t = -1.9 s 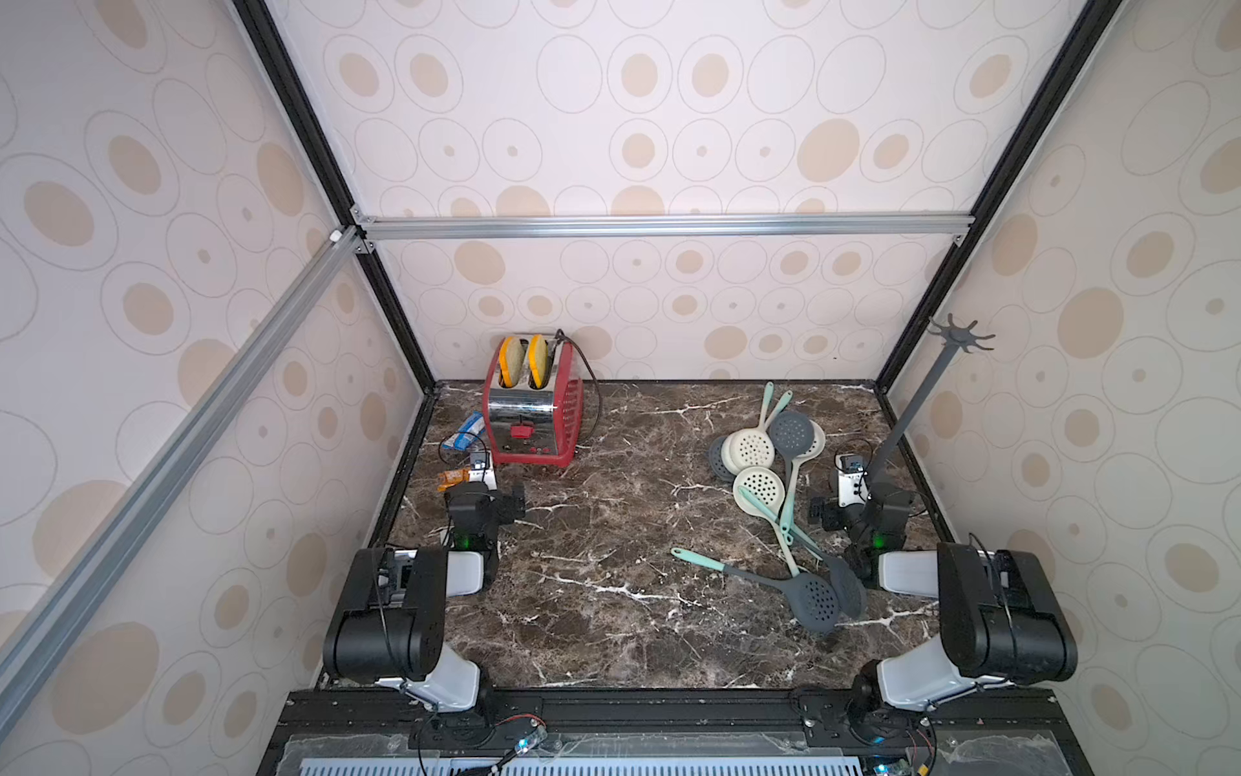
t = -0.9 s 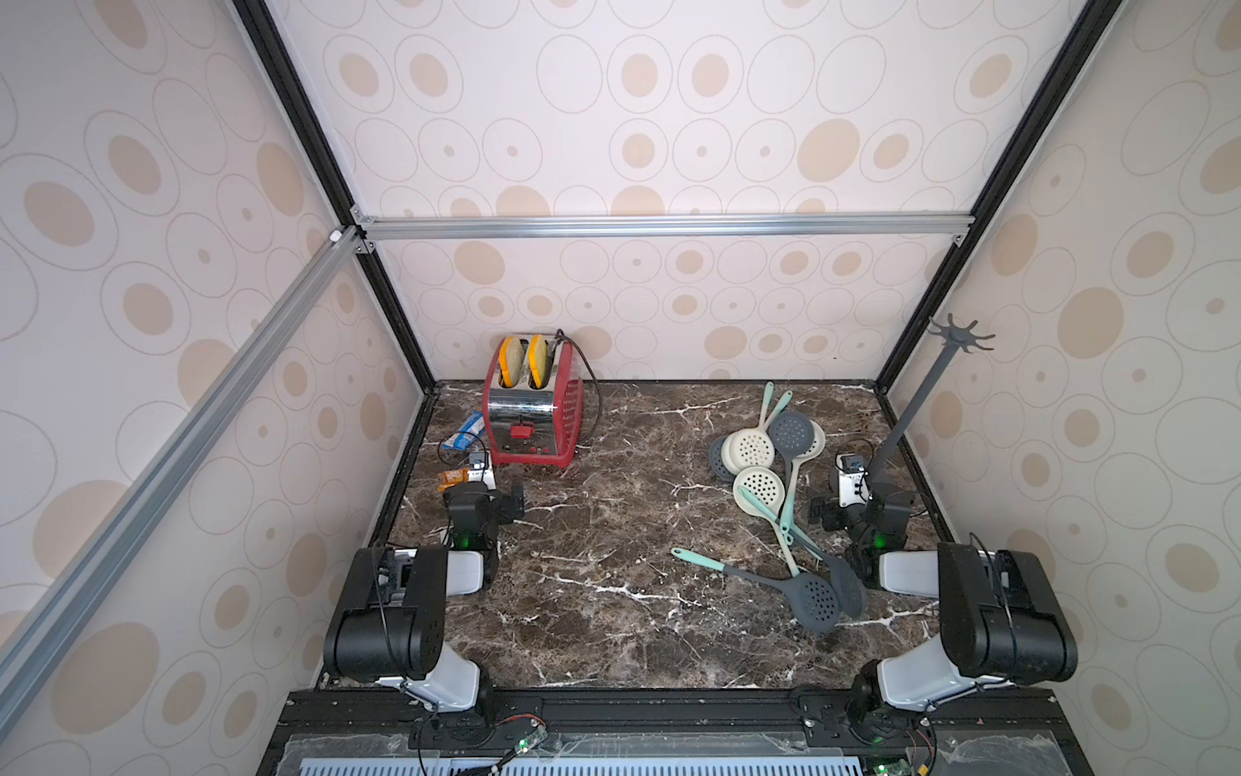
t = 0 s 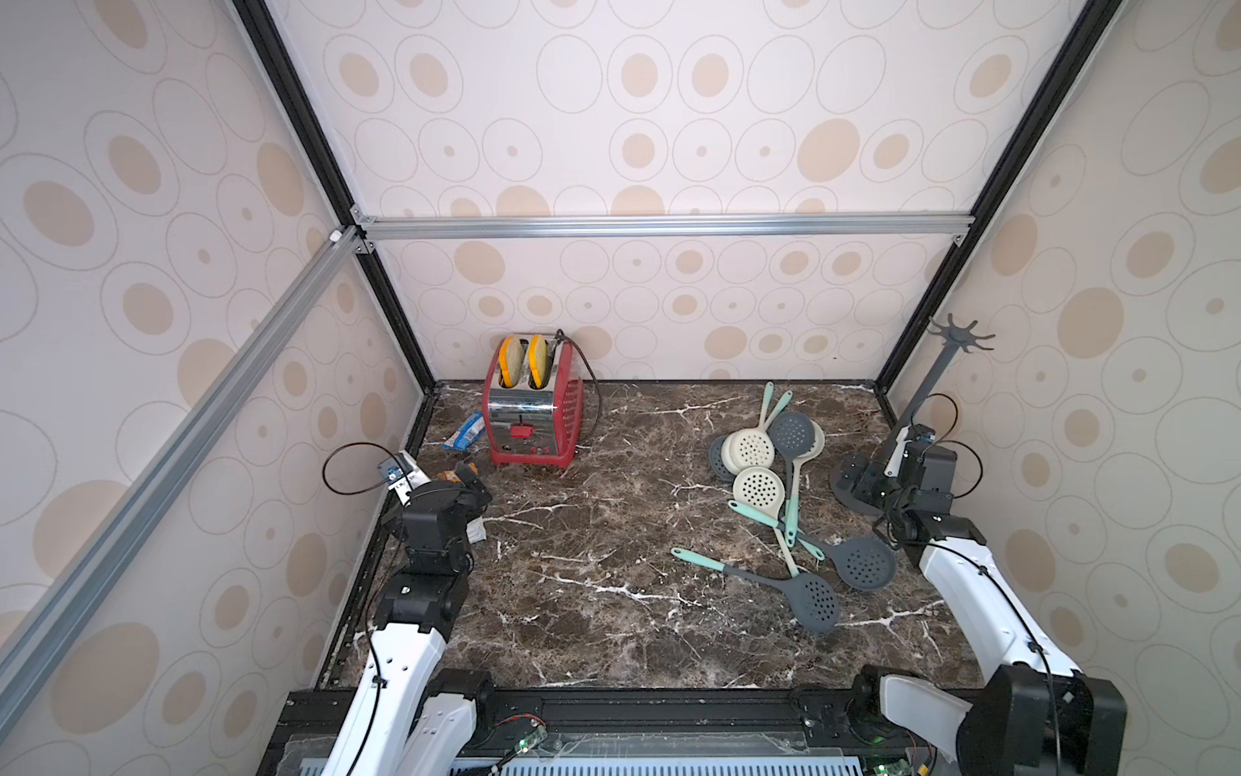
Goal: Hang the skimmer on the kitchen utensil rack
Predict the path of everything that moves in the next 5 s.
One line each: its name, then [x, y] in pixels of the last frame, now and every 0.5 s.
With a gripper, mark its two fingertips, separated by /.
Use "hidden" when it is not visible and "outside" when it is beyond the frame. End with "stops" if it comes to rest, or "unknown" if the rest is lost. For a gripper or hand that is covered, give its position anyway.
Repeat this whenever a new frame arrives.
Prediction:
grey utensil rack with hooks: [907, 419] [907, 419] [907, 419] [909, 414] [900, 412] [843, 427] [708, 450] [673, 458] [647, 464] stops
grey skimmer with mint handle: [770, 586] [770, 586] [770, 586] [770, 586] [770, 586] [770, 586] [718, 595] [707, 599] stops
grey skimmer with mint handle: [791, 468] [791, 468] [791, 468] [791, 468] [791, 468] [791, 468] [723, 482] [706, 486] [693, 490] stops
grey skimmer with mint handle: [824, 545] [824, 545] [824, 545] [824, 545] [824, 545] [821, 545] [736, 545] [720, 548] [710, 550] stops
grey skimmer with mint handle: [741, 440] [741, 440] [741, 440] [741, 440] [741, 440] [741, 440] [714, 444] [700, 449] [687, 453] stops
cream skimmer with mint handle: [756, 438] [756, 438] [756, 438] [756, 438] [756, 438] [756, 438] [729, 446] [714, 453] [701, 460] stops
cream skimmer with mint handle: [776, 530] [776, 530] [776, 530] [776, 530] [776, 530] [774, 531] [679, 557] [648, 566] [623, 575] stops
cream skimmer with mint handle: [797, 468] [797, 468] [797, 468] [797, 468] [797, 468] [797, 471] [732, 484] [719, 491] [710, 497] stops
robot's left gripper: [413, 498]/[461, 465] [457, 503]/[506, 477] [533, 507]/[584, 503] [544, 506]/[589, 505] [544, 504]/[588, 504] [528, 502]/[574, 498] [521, 503]/[569, 498] [515, 509]/[565, 505] [553, 551]/[597, 556] [582, 584]/[608, 587] [566, 563]/[590, 556]
robot's right gripper: [846, 458]/[889, 483] [855, 454]/[901, 479] [884, 432]/[934, 446] [886, 429]/[924, 437] [885, 428]/[893, 429] [825, 444]/[833, 445] [694, 469]/[701, 466] [626, 498]/[654, 474] [700, 547]/[740, 527] [721, 616]/[755, 591] [699, 630]/[713, 588]

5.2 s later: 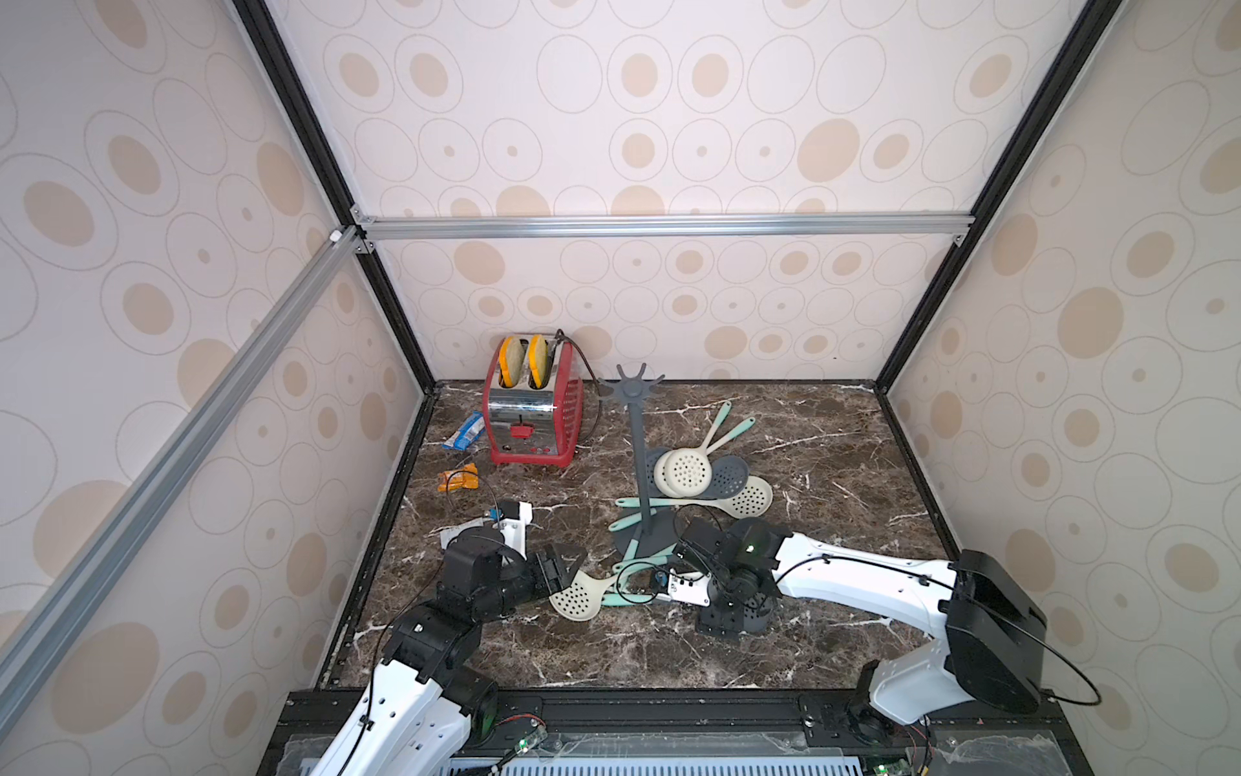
grey skimmer with mint handle: [698, 603] [698, 603] [689, 602] [688, 583] [690, 544] [677, 531] [660, 527] [646, 543] [648, 553] [672, 559] [676, 560]
robot's left gripper: [564, 561]/[586, 552] [563, 561]/[585, 553] [550, 550]/[574, 544] [531, 515]/[562, 516] [575, 487]/[603, 497] [592, 477]/[624, 481] [600, 467]/[625, 465] [619, 463]/[625, 462] [612, 474]/[620, 476] [652, 463]/[656, 469] [649, 462]/[651, 469]
robot's right gripper: [702, 631]/[710, 594] [692, 623]/[695, 596] [696, 617]/[696, 613] [699, 617]/[699, 613] [679, 546]/[681, 544] [666, 545]/[668, 544] [650, 541]/[653, 540] [645, 547]/[648, 546] [646, 556]/[672, 518] [650, 525]/[648, 490] [638, 507]/[632, 491]

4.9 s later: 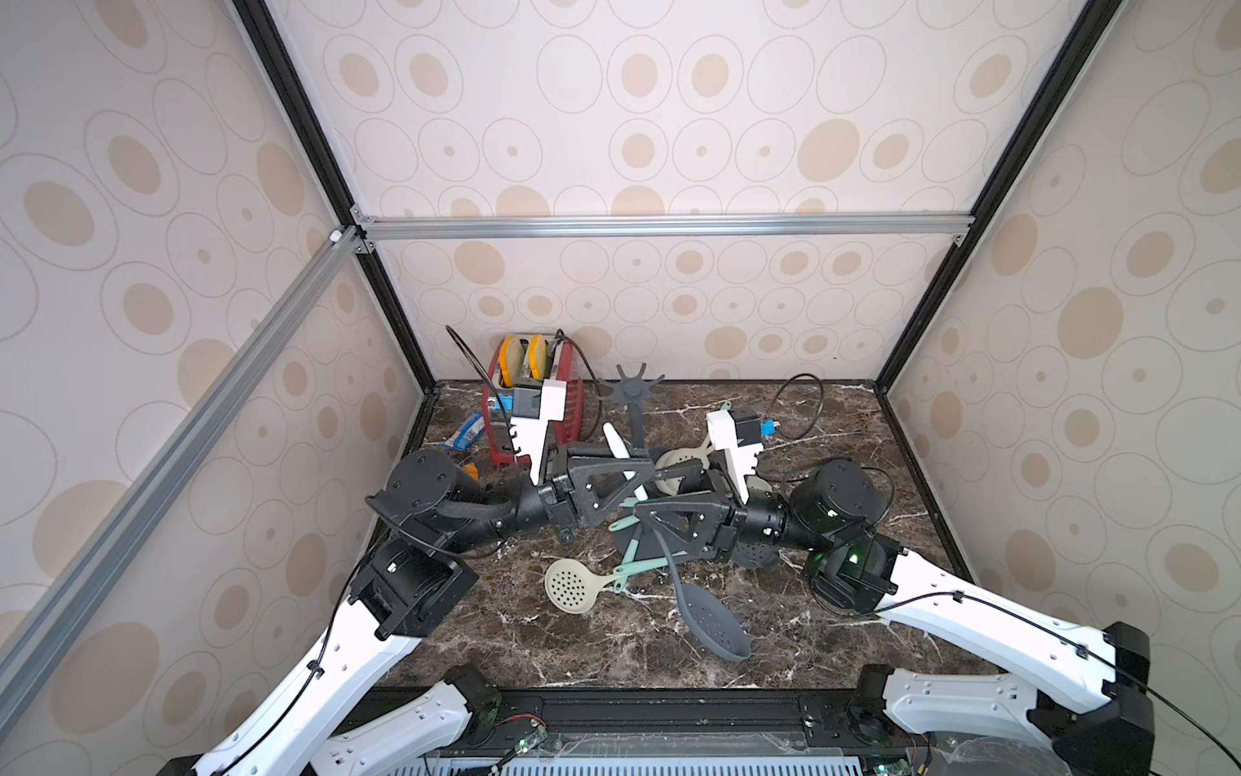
grey skimmer with mint handle: [675, 561] [679, 557] [742, 554] [773, 540] [782, 520] [791, 499] [762, 483] [752, 466] stops
robot's left gripper: [650, 462]/[651, 469] [649, 462]/[651, 469] [600, 446]/[631, 473] [557, 427]/[615, 440] [561, 408]/[618, 416] [566, 412]/[621, 424] [517, 374]/[576, 372] [548, 382]/[598, 369] [566, 395]/[603, 385] [580, 396]/[612, 387] [585, 398]/[612, 391]
robot's right gripper: [639, 509]/[633, 489] [642, 504]/[640, 500] [685, 504]/[687, 499] [760, 468]/[765, 464] [767, 460]/[771, 456] [738, 452]/[741, 448] [699, 440]/[703, 435] [694, 423]/[697, 418] [690, 433]/[694, 428] [700, 419]/[704, 415] [690, 429]/[693, 424]

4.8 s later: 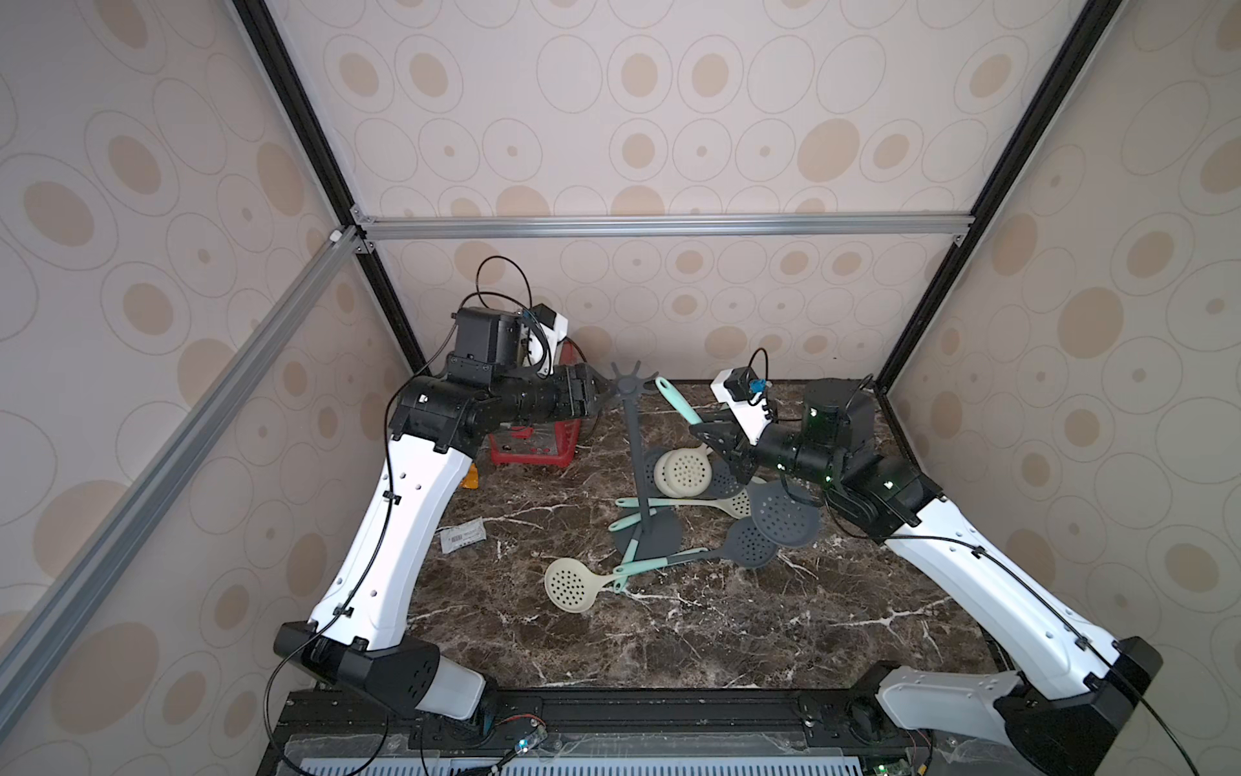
grey skimmer with mint handle: [748, 471] [746, 476] [745, 477] [738, 477] [711, 477] [675, 470] [660, 458] stops
robot's left gripper: [584, 397]/[612, 389] [586, 398]/[612, 391] [588, 398]/[613, 391] [591, 399]/[615, 392] [595, 398]/[619, 392] [570, 387]/[613, 388] [578, 446]/[604, 456] [625, 463]/[647, 481] [629, 472]/[649, 486] [634, 456]/[648, 466] [642, 456]/[648, 461]
robot's right gripper: [691, 428]/[695, 423] [688, 431]/[692, 427] [692, 432]/[696, 428] [686, 436]/[690, 431] [671, 439]/[675, 435] [675, 450]/[692, 429] [717, 505]/[731, 482] [729, 520]/[741, 497] [729, 526]/[741, 503] stops

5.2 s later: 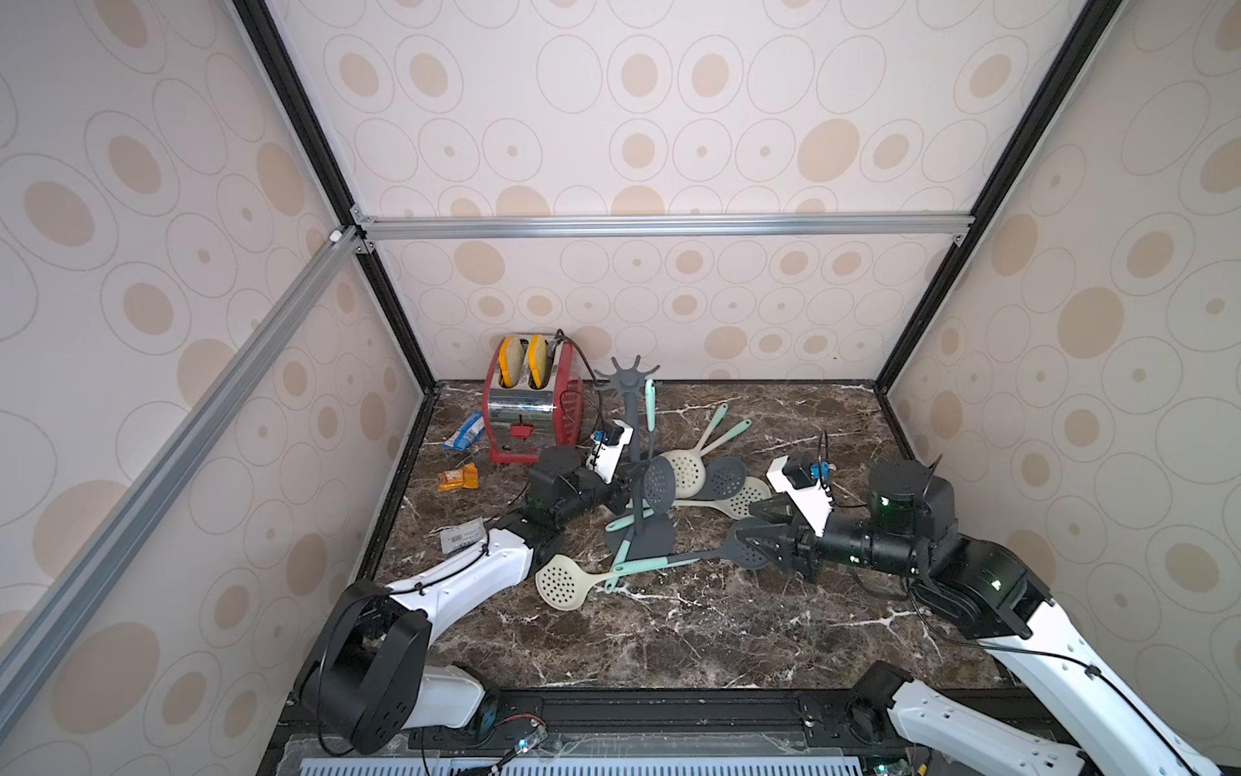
grey skimmer with mint handle: [655, 452] [648, 425] [636, 421] stops
grey skimmer with mint handle: [686, 491] [686, 485] [686, 483] [686, 483] [686, 483] [686, 483] [686, 483] [686, 483] [686, 483] [714, 476] [742, 452]
cream skimmer with mint handle: [605, 576] [617, 545] stops
robot's left gripper: [639, 457]/[646, 462] [633, 431]/[642, 432] [592, 441]/[631, 436] [529, 492]/[582, 479] [525, 550]/[579, 540] [529, 567]/[579, 555] [538, 561]/[588, 555] [544, 563]/[594, 557] [547, 552]/[593, 542] [534, 543]/[583, 536] [497, 499]/[554, 493]
robot's right gripper: [736, 532]/[748, 512] [755, 536]/[769, 521] [757, 544]/[781, 530] [705, 565]/[719, 546] [693, 512]/[706, 500] [682, 503]/[692, 493] [702, 503]/[704, 501] [729, 493]/[745, 486] [734, 478]/[759, 474] [753, 472]/[753, 472] [871, 454]/[872, 454]

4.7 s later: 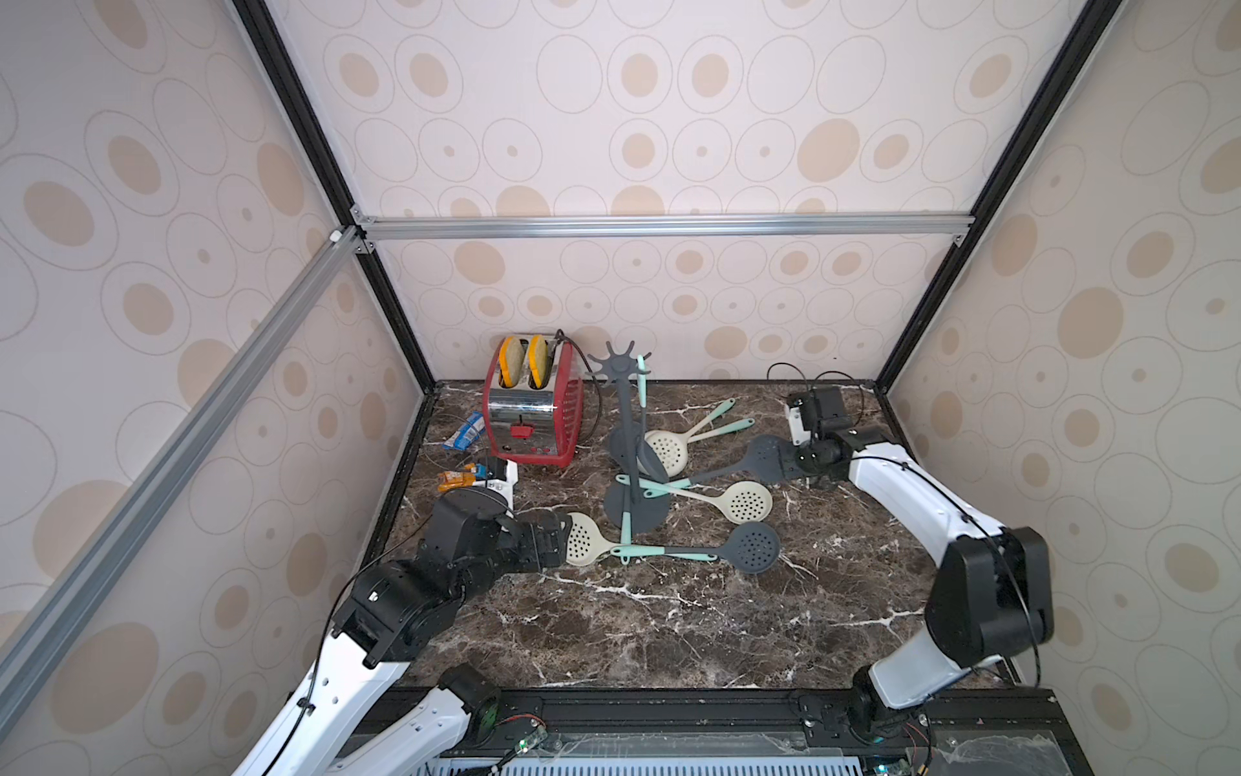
grey skimmer with mint handle: [733, 471] [748, 440] [764, 408] [779, 376] [767, 381] [745, 417] [695, 501] [674, 528] stops
robot's left gripper: [517, 526]/[570, 520] [488, 462]/[546, 461] [592, 373]/[632, 395] [639, 331]/[662, 353] [663, 327]/[677, 340] [662, 332]/[663, 333] [642, 408]/[645, 409] [632, 435]/[635, 436] [624, 429]/[627, 429] [619, 432]/[622, 432] [607, 429]/[629, 429]
robot's right gripper: [791, 460]/[792, 460] [910, 442]/[911, 443] [865, 419]/[865, 420] [832, 427]/[832, 428] [819, 434]/[819, 434] [811, 444]/[812, 446] [781, 442]/[806, 422] [648, 487]/[669, 449] [625, 492]/[641, 468] [622, 482]/[633, 468] [628, 477]/[633, 472]

